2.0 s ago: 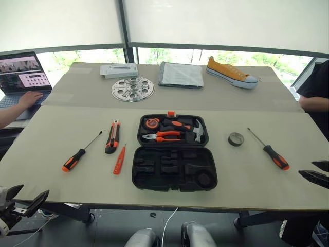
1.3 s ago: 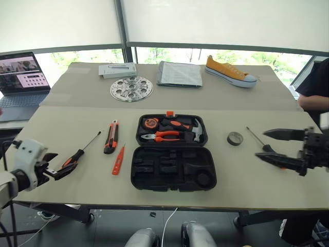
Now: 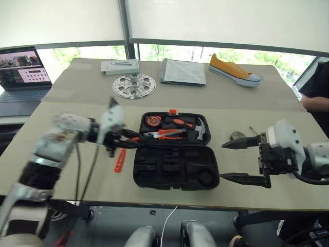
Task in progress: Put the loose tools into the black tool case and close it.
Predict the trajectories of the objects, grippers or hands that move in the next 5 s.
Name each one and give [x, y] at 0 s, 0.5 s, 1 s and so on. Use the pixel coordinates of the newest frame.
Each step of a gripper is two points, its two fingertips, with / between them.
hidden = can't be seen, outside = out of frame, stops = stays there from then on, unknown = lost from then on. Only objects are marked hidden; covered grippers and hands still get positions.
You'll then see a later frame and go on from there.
black and orange screwdriver: [152, 136] [160, 145] [165, 150] [165, 150] [166, 150] [166, 150] [162, 149] stops
black and orange screwdriver: [270, 151] [270, 151] [270, 151] [270, 151] [270, 151] [270, 151] [270, 151] [268, 150] [203, 126] [182, 156] [181, 156]
left gripper: [145, 137]/[144, 146] [152, 144]/[151, 151] [156, 148]/[155, 154] [158, 147]/[157, 152] [160, 146]/[159, 150] [162, 125]/[161, 137] [163, 129]/[161, 155] [161, 134]/[159, 161] [136, 142]/[139, 166] [129, 145]/[130, 169] [130, 144]/[132, 168]
right gripper: [221, 147]/[219, 175] [221, 148]/[217, 176] [222, 149]/[216, 176] [221, 149]/[216, 176] [221, 149]/[215, 175] [261, 149]/[246, 165] [286, 153]/[268, 162] [280, 155]/[268, 158] [213, 128]/[211, 136] [193, 151]/[194, 161] [190, 151]/[190, 162]

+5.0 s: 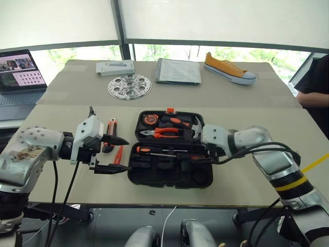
orange voltage tester pen: [120, 160] [120, 160] [120, 160] [120, 160] [120, 160] [119, 159] [118, 156] [117, 153] [109, 147] [151, 155] [158, 160]
left gripper: [130, 144]/[132, 168] [131, 142]/[134, 166] [130, 142]/[133, 165] [112, 147]/[122, 165] [95, 152]/[111, 165] [96, 152]/[113, 160] [107, 152]/[117, 157] [114, 151]/[120, 155] [108, 146]/[112, 150] [147, 152]/[145, 160] [155, 157]/[154, 163]
right gripper: [190, 151]/[190, 162] [182, 153]/[181, 159] [178, 152]/[176, 157] [183, 142]/[180, 156] [187, 132]/[184, 155] [188, 132]/[185, 159] [187, 141]/[185, 171] [188, 150]/[186, 181] [195, 157]/[193, 188] [197, 157]/[195, 189] [196, 156]/[192, 186]

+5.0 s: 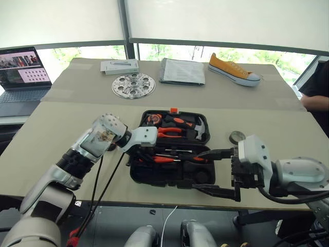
orange and black utility knife: [113, 137] [113, 137] [113, 137] [113, 137] [113, 137] [113, 137] [113, 137] [113, 137] [112, 135] [141, 145] [156, 173]
left gripper: [155, 157]/[154, 163] [151, 156]/[150, 164] [148, 138]/[146, 165] [154, 151]/[154, 159] [157, 156]/[156, 159] [133, 146]/[135, 154] [110, 144]/[120, 152] [106, 137]/[121, 141] [108, 134]/[119, 137] [134, 141]/[132, 150] [145, 165]/[141, 176]
right gripper: [196, 156]/[192, 186] [197, 150]/[191, 179] [199, 150]/[193, 177] [201, 150]/[194, 177] [201, 151]/[194, 177] [194, 142]/[188, 169] [187, 140]/[182, 167] [182, 143]/[177, 170] [185, 144]/[179, 170] [196, 156]/[190, 185] [198, 162]/[192, 189]

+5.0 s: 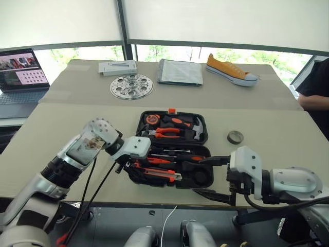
orange and black utility knife: [156, 173] [159, 173] [157, 175] [159, 174] [162, 174] stops
left gripper: [145, 165]/[141, 176] [149, 166]/[144, 178] [145, 155]/[141, 170] [139, 167]/[137, 172] [142, 169]/[140, 174] [149, 166]/[147, 170] [156, 163]/[153, 166] [159, 163]/[156, 166] [160, 163]/[158, 166] [158, 162]/[153, 169] [155, 161]/[148, 172]
right gripper: [198, 162]/[192, 189] [199, 161]/[192, 188] [197, 162]/[191, 189] [197, 159]/[191, 187] [197, 159]/[191, 187] [197, 159]/[190, 187] [197, 159]/[190, 187] [198, 160]/[191, 188] [198, 162]/[192, 189] [203, 158]/[195, 185] [208, 155]/[199, 181]

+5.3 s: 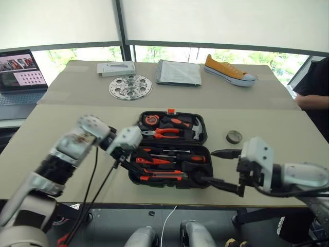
black tool case: [172, 150] [172, 150] [172, 150] [172, 150] [172, 150] [172, 150] [172, 150] [173, 151] [173, 157] [172, 163] [171, 164]
black and orange screwdriver: [162, 149] [162, 149] [162, 149] [162, 149] [162, 149] [162, 149] [162, 149] [163, 151] [162, 157] [161, 162] [160, 163]
black and orange screwdriver: [181, 157] [181, 157] [181, 157] [181, 157] [181, 157] [181, 157] [181, 157] [183, 159] [183, 165] [182, 171] [181, 172]
orange voltage tester pen: [155, 161] [155, 161] [155, 161] [155, 161] [155, 161] [155, 161] [155, 161] [156, 162] [155, 169] [153, 174] [152, 175]
orange and black utility knife: [162, 175] [162, 175] [162, 175] [162, 175] [162, 175] [162, 175] [162, 175] [163, 177] [162, 184] [160, 190] [159, 191]
black tape roll: [235, 138] [235, 138] [233, 137] [211, 149] [204, 167] [202, 175] [202, 177] [203, 178] [203, 185] [202, 193] [201, 194]
left gripper: [153, 161]/[145, 174] [156, 133]/[156, 157] [157, 131]/[159, 156] [159, 139]/[158, 165] [160, 142]/[157, 168] [145, 143]/[145, 163] [120, 150]/[122, 156] [131, 154]/[130, 158] [131, 162]/[130, 166] [128, 168]/[127, 172] [134, 152]/[132, 156]
right gripper: [210, 153]/[201, 179] [228, 136]/[219, 150] [230, 132]/[224, 140] [210, 149]/[205, 157] [203, 168]/[198, 176] [210, 167]/[207, 173] [226, 153]/[225, 155] [216, 155]/[215, 158] [215, 168]/[215, 171] [215, 168]/[215, 170] [212, 154]/[211, 158]

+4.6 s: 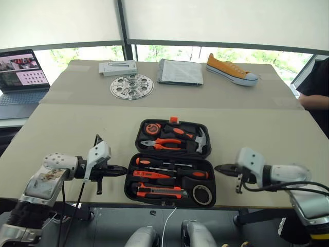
black tool case: [172, 164] [171, 164] [170, 164] [169, 164] [168, 164] [168, 165] [168, 165] [174, 140] [177, 136] [176, 141] [176, 143]
black and orange screwdriver: [161, 163] [160, 163] [159, 163] [158, 163] [157, 163] [158, 163] [158, 163] [163, 147] [165, 145] stops
black and orange screwdriver: [181, 172] [180, 172] [179, 171] [178, 171] [178, 172] [178, 172] [178, 172] [182, 153] [184, 150] stops
orange voltage tester pen: [153, 175] [152, 175] [151, 175] [150, 175] [149, 175] [149, 175] [150, 175] [157, 158] [159, 155] stops
orange and black utility knife: [160, 191] [159, 191] [158, 191] [157, 191] [156, 191] [155, 191] [155, 191] [165, 171] [167, 167] stops
black tape roll: [202, 195] [201, 194] [200, 193] [199, 193] [198, 195] [198, 195] [198, 195] [204, 170] [205, 165] stops
left gripper: [128, 169]/[126, 173] [135, 148]/[134, 152] [142, 128]/[141, 132] [138, 132]/[137, 136] [137, 132]/[136, 136] [138, 132]/[137, 136] [138, 132]/[137, 136] [138, 115]/[138, 119] [137, 119]/[137, 123] [127, 121]/[140, 131] [143, 118]/[145, 124]
right gripper: [215, 167]/[214, 169] [211, 151]/[211, 155] [207, 136]/[207, 140] [206, 136]/[207, 140] [206, 137]/[207, 141] [205, 140]/[206, 144] [206, 140]/[207, 145] [210, 120]/[210, 126] [214, 121]/[213, 125] [220, 125]/[208, 135] [205, 120]/[202, 125]

